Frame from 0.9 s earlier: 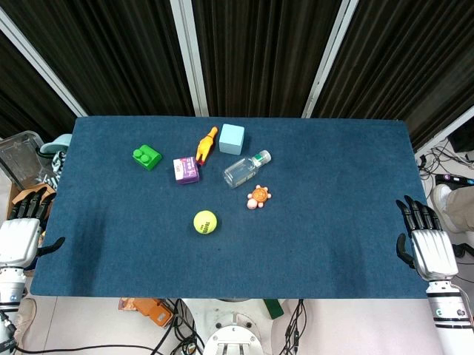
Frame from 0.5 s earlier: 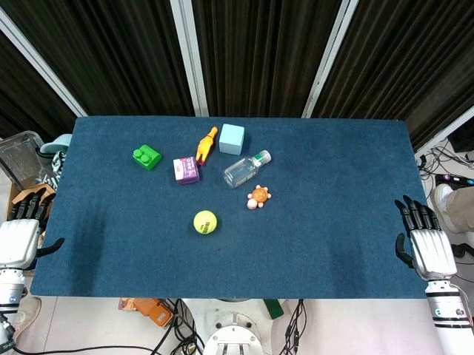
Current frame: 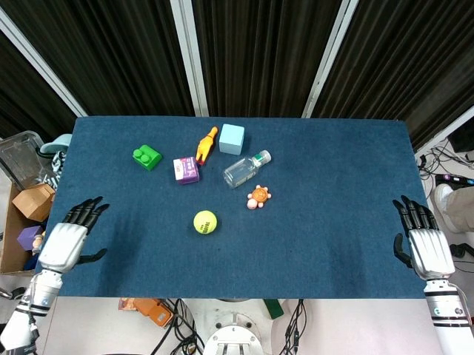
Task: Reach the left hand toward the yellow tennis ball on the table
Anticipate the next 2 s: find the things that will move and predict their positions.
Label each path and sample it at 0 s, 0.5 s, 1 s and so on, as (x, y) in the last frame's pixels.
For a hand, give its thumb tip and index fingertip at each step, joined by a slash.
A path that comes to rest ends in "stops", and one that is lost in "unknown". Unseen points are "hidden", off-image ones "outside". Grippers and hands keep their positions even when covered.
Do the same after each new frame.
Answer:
left robot hand: (106, 250)/(108, 206) (161, 243)/(173, 202) (185, 246)/(201, 207) (203, 245)/(222, 209) (198, 235)/(211, 207)

